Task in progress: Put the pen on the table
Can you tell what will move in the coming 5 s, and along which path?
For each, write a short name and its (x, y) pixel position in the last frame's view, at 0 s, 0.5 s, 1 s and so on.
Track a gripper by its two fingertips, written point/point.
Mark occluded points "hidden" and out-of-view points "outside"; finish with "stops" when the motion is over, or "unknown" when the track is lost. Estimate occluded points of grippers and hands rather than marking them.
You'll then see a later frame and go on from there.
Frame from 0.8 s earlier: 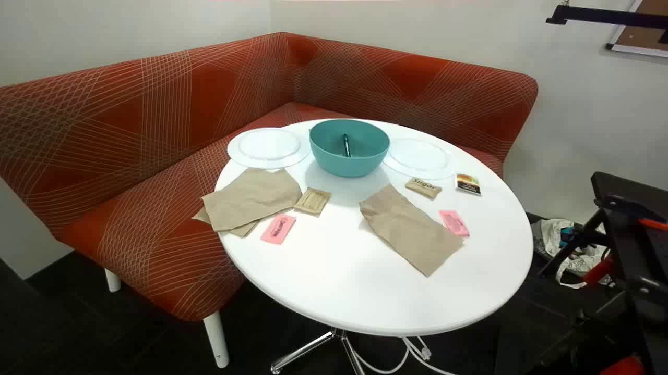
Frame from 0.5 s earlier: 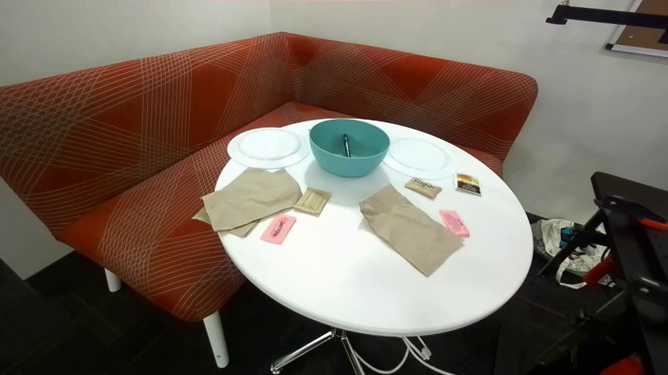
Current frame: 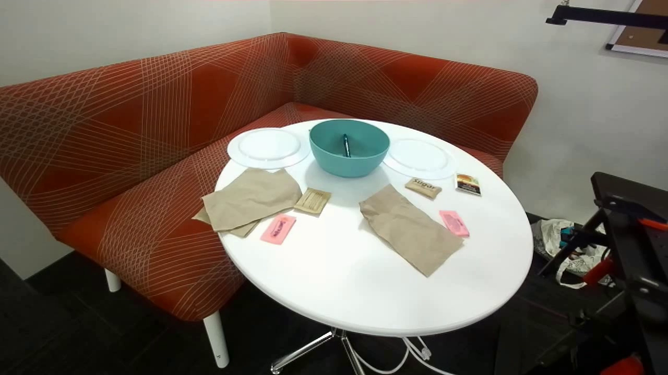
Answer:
gripper: outside outside outside (420, 59)/(373, 56) (409, 79)/(365, 79) (407, 81)/(363, 81) (387, 98)/(344, 99) (380, 123)/(340, 127) (376, 141)/(338, 146) (369, 150)/(334, 155) (358, 158)/(344, 159)

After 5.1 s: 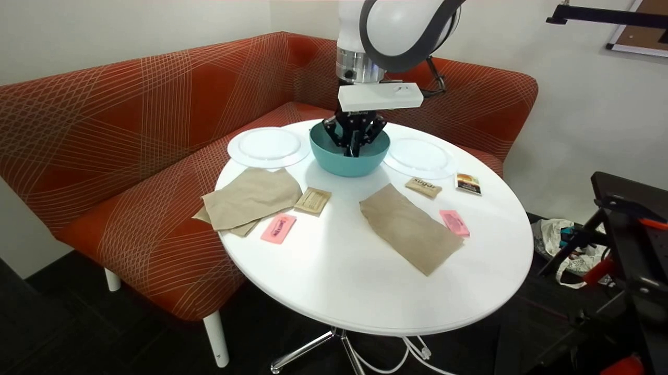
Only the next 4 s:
blue pen: (352, 149) (353, 141) (352, 120) (350, 98) (349, 118) (357, 183) (359, 222) (347, 239) (335, 255)
gripper: (356, 158)/(348, 159) (354, 150)/(349, 150) (359, 109)/(354, 108) (353, 80)/(347, 80) (345, 121)/(339, 123) (355, 189)/(349, 193) (362, 226)/(357, 230) (369, 216)/(346, 236) (375, 204)/(337, 235)

